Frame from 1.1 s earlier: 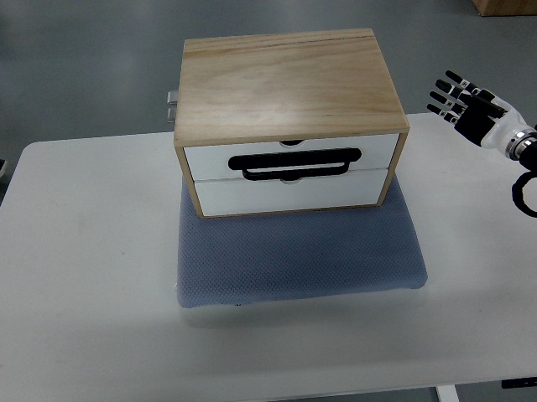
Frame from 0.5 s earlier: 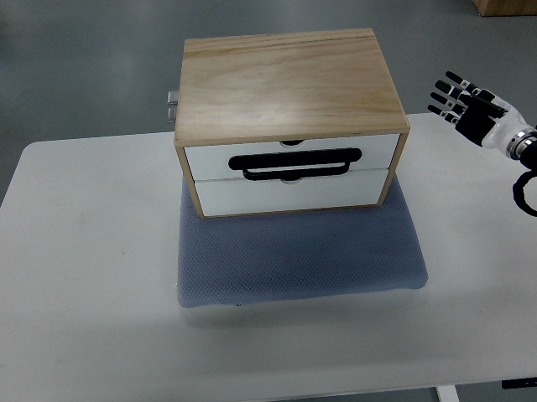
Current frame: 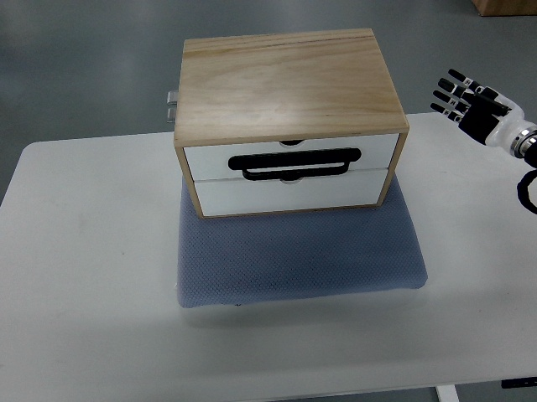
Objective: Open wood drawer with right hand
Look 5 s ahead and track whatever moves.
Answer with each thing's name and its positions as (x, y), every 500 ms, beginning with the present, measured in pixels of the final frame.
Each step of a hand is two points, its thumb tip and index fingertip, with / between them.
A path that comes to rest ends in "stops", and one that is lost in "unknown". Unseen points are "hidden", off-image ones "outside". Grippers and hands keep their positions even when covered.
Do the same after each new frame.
black and white robot hand: (461, 95)/(449, 71) (431, 85)/(442, 67) (449, 82)/(461, 44) (462, 80)/(458, 22) (447, 88)/(423, 19) (378, 134)/(333, 64) (308, 180)/(244, 110) (326, 210)/(266, 146) (336, 208)/(280, 147) (339, 213)/(284, 152) (338, 218)/(283, 156)

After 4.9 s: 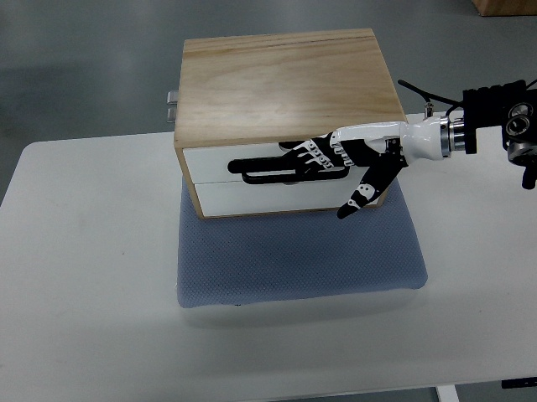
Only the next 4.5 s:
white-fronted wooden drawer with black handle: (291, 161) (291, 163) (292, 168) (296, 175) (298, 180) stops
black and white robot hand: (338, 217)/(284, 155) (336, 221)/(282, 158) (340, 233)/(284, 170) (352, 249)/(290, 185) (365, 245)/(299, 179) (379, 214)/(312, 140) (393, 182)/(325, 101) (442, 80)/(419, 30) (453, 54)/(461, 27) (451, 83)/(439, 63)

